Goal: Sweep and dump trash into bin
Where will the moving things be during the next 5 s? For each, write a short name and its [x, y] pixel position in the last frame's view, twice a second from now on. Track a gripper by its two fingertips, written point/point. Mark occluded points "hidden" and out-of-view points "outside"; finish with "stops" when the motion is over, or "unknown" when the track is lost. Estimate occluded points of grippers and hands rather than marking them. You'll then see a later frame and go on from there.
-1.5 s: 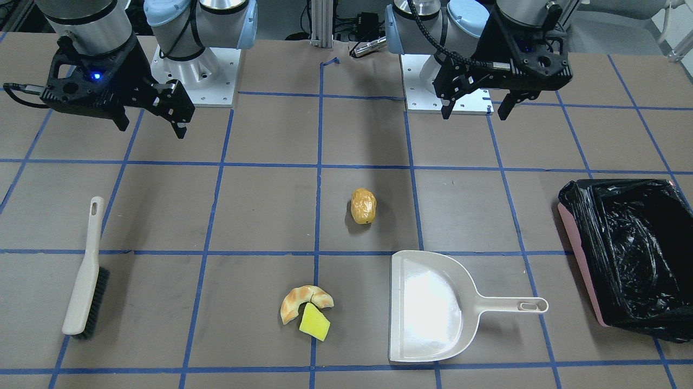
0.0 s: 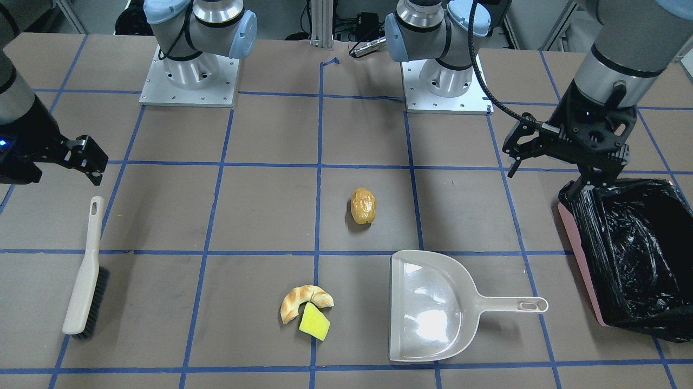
white hand brush: [87, 277] [87, 277] [87, 277] [87, 277] [87, 277] [87, 277] [85, 274] [100, 274] [163, 279] [224, 277] [265, 279]
white dustpan: [442, 306] [442, 306] [442, 306] [442, 306] [442, 306] [442, 306] [442, 306] [442, 306] [442, 307] [440, 315] [438, 319]
robot's left gripper: [565, 195]/[510, 176] [562, 248]/[516, 214] [560, 285]/[527, 244] [548, 305]/[524, 263] [533, 328]/[516, 285] [524, 319]/[510, 277] [534, 326]/[517, 283] [532, 328]/[516, 286] [523, 322]/[509, 283] [515, 312]/[509, 296] [509, 312]/[504, 297]
robot's right gripper: [99, 182]/[43, 179] [84, 212]/[31, 212] [101, 225]/[54, 227] [110, 226]/[67, 228] [111, 225]/[76, 226] [109, 224]/[87, 225] [107, 219]/[95, 219] [109, 218]/[97, 219] [186, 220]/[173, 221] [253, 215]/[242, 214] [278, 220]/[267, 220]

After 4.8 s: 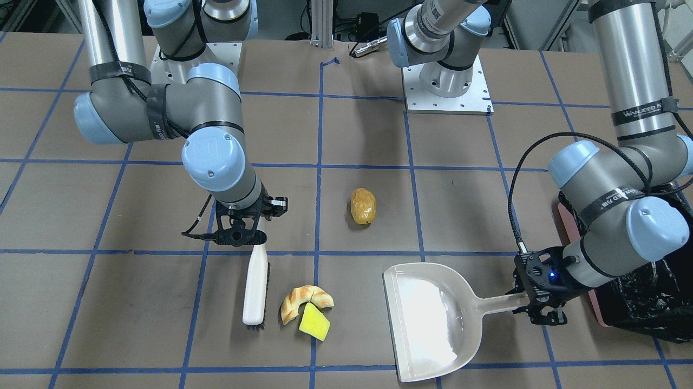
white hand brush: [257, 276] [275, 283] [293, 291] [313, 299] [344, 311] [370, 319] [373, 306] [350, 269] [327, 232] [316, 202] [334, 189]
white dustpan: [440, 320] [435, 318] [430, 317] [427, 316] [427, 316] [428, 316] [430, 307] [432, 284] [434, 261] [434, 243] [431, 233]
curved croissant: [304, 301] [314, 301] [324, 301] [337, 304] [368, 317] [394, 327] [408, 323] [411, 301] [414, 278] [415, 260] [414, 250]
yellow sponge piece: [314, 322] [329, 320] [344, 318] [364, 319] [405, 330] [428, 335] [432, 327] [434, 305] [437, 282] [438, 263] [437, 254]
robot's left gripper: [513, 312]/[507, 297] [504, 311]/[499, 296] [502, 310]/[496, 295] [500, 311]/[495, 295] [499, 311]/[494, 295] [499, 311]/[494, 296] [500, 309]/[495, 293] [512, 290]/[507, 275] [503, 256]/[499, 242] [502, 237]/[498, 224] [498, 230]/[494, 218]
robot's right gripper: [269, 216]/[258, 216] [285, 221]/[273, 221] [297, 223]/[286, 223] [328, 238]/[317, 237] [363, 247]/[351, 245] [393, 254]/[382, 251] [398, 249]/[386, 246] [357, 212]/[345, 210] [331, 162]/[320, 161] [337, 145]/[327, 145] [344, 141]/[334, 141]

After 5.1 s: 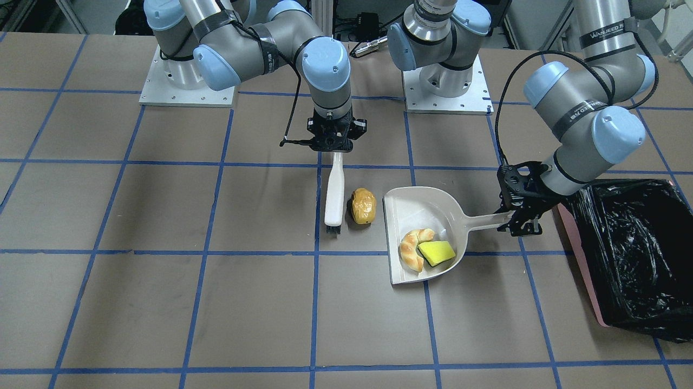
white hand brush: [336, 188] [351, 197] [367, 206] [383, 215] [299, 230] [206, 246] [120, 261] [93, 278] [83, 284] [80, 286] [77, 287]
white dustpan: [431, 232] [434, 235] [438, 237] [441, 240] [451, 244] [462, 249] [471, 254] [475, 257] [523, 245] [589, 226] [656, 207]
golden-brown potato: [363, 206] [383, 211] [403, 215] [424, 219] [430, 224] [434, 229] [439, 234] [441, 237] [490, 229] [558, 216] [626, 203]
curved croissant: [414, 249] [418, 252] [422, 255] [426, 258] [437, 263] [449, 268] [460, 273] [464, 276] [517, 264] [590, 247] [664, 230]
yellow sponge piece: [436, 253] [441, 255] [445, 257] [450, 259] [461, 263] [473, 267] [485, 270] [490, 273] [541, 260] [611, 240] [681, 220]
robot's left gripper: [498, 230]/[494, 218] [497, 230]/[494, 217] [499, 231]/[495, 218] [508, 233]/[504, 220] [525, 235]/[518, 222] [536, 233]/[528, 220] [538, 233]/[530, 220] [543, 234]/[534, 221] [579, 222]/[567, 209] [658, 194]/[643, 182] outside
robot's right gripper: [345, 142]/[335, 142] [373, 151]/[363, 150] [407, 168]/[397, 167] [398, 168]/[388, 166] [340, 159]/[328, 158] [232, 180]/[219, 179] [148, 199]/[134, 198] [115, 218]/[102, 218] [104, 229]/[91, 228] stops

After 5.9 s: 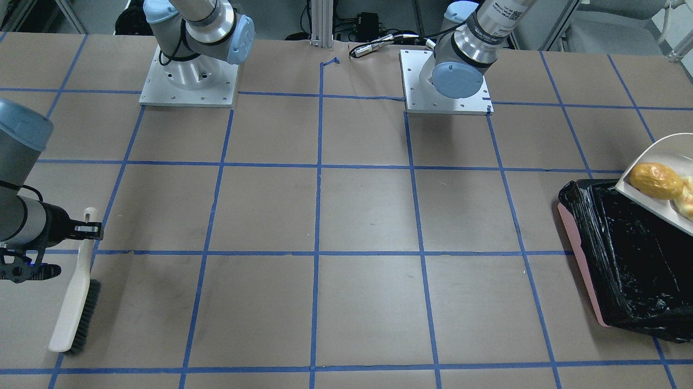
white dustpan: [671, 178] [673, 178] [671, 185] [663, 206] [634, 229] [565, 256] [505, 283] [466, 302] [452, 299] [447, 300] [449, 304]
curved croissant: [689, 199] [659, 217] [636, 231] [627, 238] [622, 242] [622, 242] [622, 242] hidden hidden hidden [622, 242]
yellow sponge piece: hidden hidden [672, 229] hidden hidden hidden [652, 233] hidden hidden hidden [652, 233]
robot's left gripper: outside outside outside outside outside [667, 226]/[654, 209] [595, 271]/[586, 254] [542, 294]/[536, 278] [522, 293]/[518, 277] [518, 296]/[512, 274] [517, 299]/[508, 261]
robot's right gripper: [103, 235]/[85, 235] [108, 236]/[73, 235] [101, 232]/[62, 230] [87, 219]/[38, 215] [81, 172]/[23, 167] [142, 146]/[83, 139] [191, 144]/[135, 141] [203, 146]/[148, 145] stops

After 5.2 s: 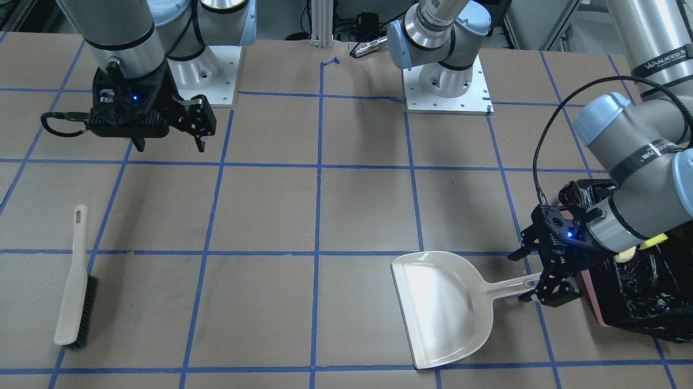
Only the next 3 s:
robot's left gripper: [519, 298]/[509, 260] [527, 294]/[511, 251] [533, 262]/[501, 218] [521, 198]/[478, 162] [510, 157]/[457, 135] [529, 153]/[474, 150] [522, 155]/[469, 157]

